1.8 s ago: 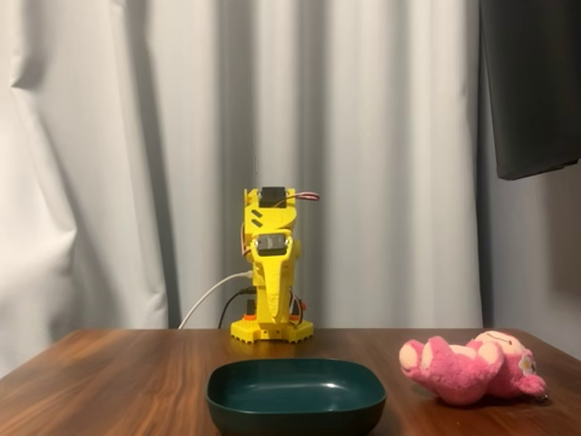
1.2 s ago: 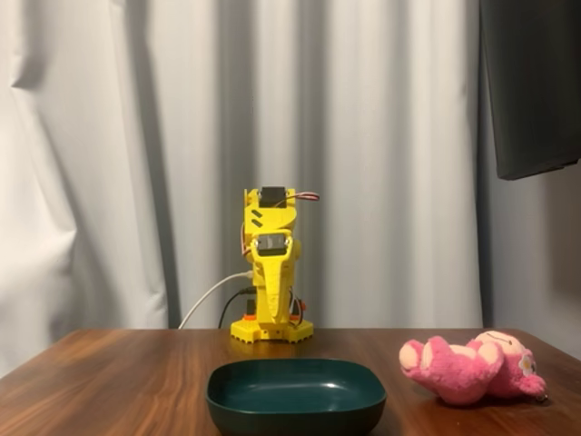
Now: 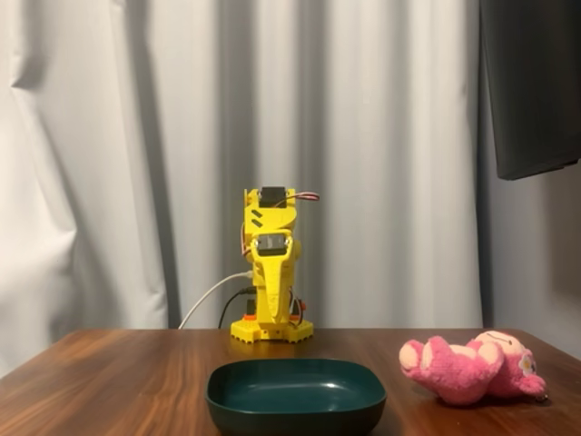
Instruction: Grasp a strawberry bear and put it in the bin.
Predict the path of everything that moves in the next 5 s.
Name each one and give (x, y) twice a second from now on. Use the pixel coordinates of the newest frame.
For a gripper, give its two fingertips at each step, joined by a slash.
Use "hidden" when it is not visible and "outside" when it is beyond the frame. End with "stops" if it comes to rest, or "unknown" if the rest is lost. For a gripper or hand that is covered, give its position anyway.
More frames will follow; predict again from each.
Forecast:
pink plush bear: (474, 369) (474, 369) (474, 369) (474, 369) (474, 369) (474, 369) (474, 369) (474, 369) (475, 370) (467, 365) (460, 361)
yellow robot gripper: (274, 319)/(274, 316) (299, 271)/(301, 245) (330, 261)/(339, 228) (370, 298)/(393, 281) (398, 317)/(431, 307) (407, 331)/(441, 322) (416, 346)/(451, 337) (430, 356)/(477, 357) (428, 363)/(474, 372) (428, 364)/(459, 371) (428, 365)/(444, 370)

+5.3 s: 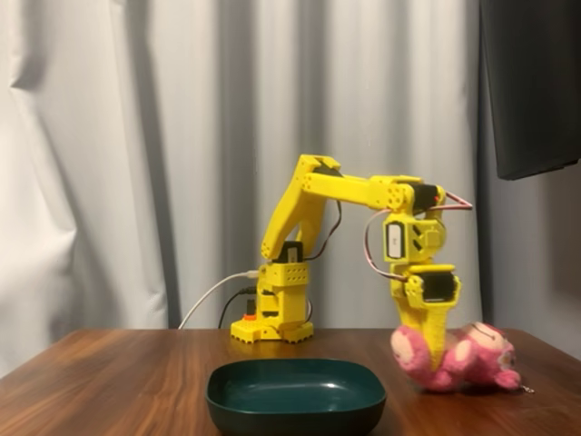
pink plush bear: (456, 359) (414, 330) (372, 301) (330, 272) (340, 261) (334, 272) (318, 289) (289, 341) (269, 378) stops
yellow robot gripper: (428, 366)/(435, 370) (382, 338)/(386, 340) (335, 310)/(337, 310) (288, 282)/(289, 280) (297, 274)/(299, 268) (291, 285)/(292, 279) (275, 300)/(274, 296) (277, 307)/(276, 308) (281, 312)/(280, 314) (281, 315)/(281, 315) (280, 318)/(280, 315)

